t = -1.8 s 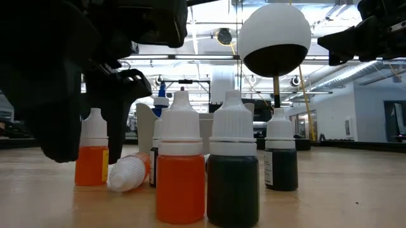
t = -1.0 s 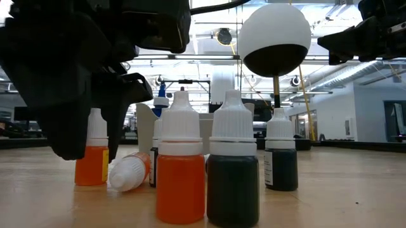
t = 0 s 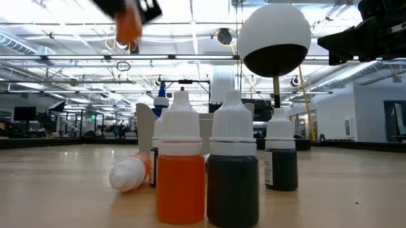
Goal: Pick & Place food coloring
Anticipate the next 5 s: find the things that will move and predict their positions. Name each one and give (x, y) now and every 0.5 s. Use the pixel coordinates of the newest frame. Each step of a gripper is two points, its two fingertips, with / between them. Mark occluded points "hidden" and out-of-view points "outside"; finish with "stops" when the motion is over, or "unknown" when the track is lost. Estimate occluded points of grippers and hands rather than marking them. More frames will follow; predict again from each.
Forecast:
orange dropper bottle with yellow label: (129, 17) hidden (129, 37) (156, 47) (202, 64) (230, 74) hidden hidden hidden hidden hidden
robot's left gripper: (136, 34)/(124, 22) outside (122, 33)/(117, 28) (186, 38)/(187, 35) (240, 64)/(242, 63) (228, 94)/(231, 93) (221, 128)/(224, 128) (222, 141)/(224, 142) (223, 148)/(226, 148) (223, 144)/(228, 146) (218, 64)/(220, 57)

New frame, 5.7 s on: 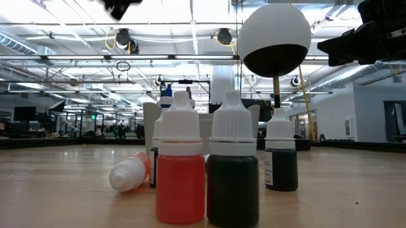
dark green dropper bottle: (280, 152) (280, 152) (280, 152) (280, 152) (280, 152) (280, 152) (280, 152) (280, 152) (272, 128) (249, 70) (232, 32)
robot's left gripper: (146, 1)/(145, 0) (110, 44)/(110, 44) (109, 53)/(109, 53) (112, 58)/(111, 56) (113, 62)/(112, 60) (114, 52)/(113, 50) (114, 52)/(112, 50) (114, 52)/(112, 51) stops
robot's right gripper: (322, 43)/(322, 43) (322, 35)/(322, 35) (321, 36)/(321, 36) (321, 27)/(321, 27) (312, 7)/(311, 8) outside/(249, 26) (277, 94)/(249, 106) (282, 128)/(253, 130) (278, 154)/(247, 150) (271, 158)/(262, 156) (214, 25)/(214, 27)

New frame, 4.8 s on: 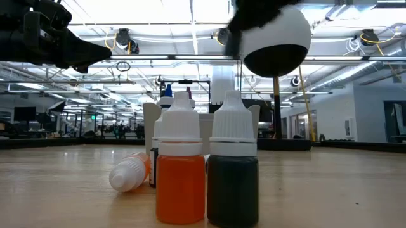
dark green dropper bottle: (236, 34) (225, 28) (291, 28) (255, 55) (234, 72) hidden hidden hidden hidden hidden hidden
light grey plastic bin: (202, 132) (202, 132) (202, 132) (202, 132) (202, 132) (202, 132) (203, 132) (208, 132) (211, 132) (219, 132) (221, 132)
robot's right gripper: (224, 37)/(222, 41) (222, 12)/(222, 15) (284, 24)/(282, 27) (260, 40)/(259, 43) (222, 90)/(223, 90) (224, 114)/(224, 114) (224, 126)/(225, 126) (224, 132)/(225, 131) (223, 136)/(224, 136) (223, 136)/(225, 136) (255, 89)/(257, 90)

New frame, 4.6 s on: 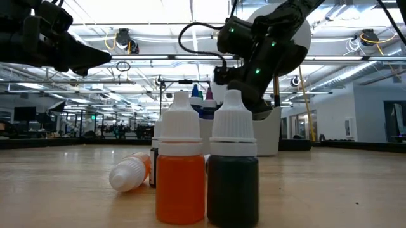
light grey plastic bin: (221, 132) (221, 132) (221, 132) (221, 132) (221, 132) (221, 132) (221, 132) (221, 132) (218, 132) (214, 132) (213, 132)
robot's left gripper: (113, 57)/(111, 56) (113, 58)/(111, 56) (113, 58)/(111, 56) (113, 58)/(111, 56) (110, 75)/(109, 74) (117, 93)/(117, 93) (146, 110)/(146, 110) (155, 124)/(155, 124) (160, 126)/(160, 126) (162, 134)/(163, 134) (156, 127)/(156, 127)
robot's right gripper: (228, 133)/(230, 133) (262, 61)/(262, 64) (308, 41)/(308, 42) (311, 55)/(311, 55) (315, 89)/(315, 89) (301, 107)/(301, 107) (295, 124)/(295, 124) (280, 128)/(280, 128) (272, 135)/(272, 135) (266, 136)/(266, 136) (291, 119)/(291, 119)

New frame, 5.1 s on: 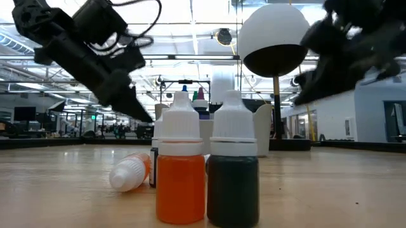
dark purple dropper bottle: (164, 150) (164, 150) (164, 150) (164, 150) (164, 150) (164, 150) (163, 151) (184, 125) (219, 83) (247, 49) hidden
orange dropper bottle with white cap: (131, 172) (131, 172) (131, 172) (131, 172) (131, 172) (131, 172) (130, 172) (133, 171) (137, 171) (140, 171) (140, 171)
robot's left gripper: (155, 124)/(155, 124) (156, 104)/(156, 104) (155, 85)/(154, 84) (162, 66)/(155, 63) (173, 112)/(138, 104) (181, 139)/(149, 142) (177, 148)/(154, 151) (173, 149)/(160, 150) (217, 53)/(211, 50) (247, 64)/(247, 64) (240, 103)/(240, 103)
robot's right gripper: (294, 105)/(294, 105) (320, 48)/(320, 48) (319, 51)/(319, 51) (319, 53)/(319, 53) (319, 55)/(319, 55) (319, 56)/(319, 56) (320, 57)/(320, 57) (320, 57)/(320, 57) (320, 57)/(320, 57) (320, 60)/(320, 60) (320, 65)/(320, 65)

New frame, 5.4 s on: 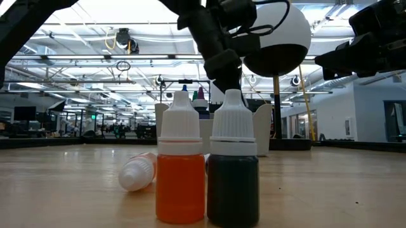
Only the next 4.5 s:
robot's left gripper: (245, 108)/(244, 108) (244, 120)/(244, 121) (246, 128)/(247, 130) (244, 136)/(245, 137) (244, 135)/(245, 137) (248, 134)/(249, 135) (248, 135)/(249, 136) (247, 131)/(249, 135) (216, 54)/(215, 51) (140, 15)/(139, 14)

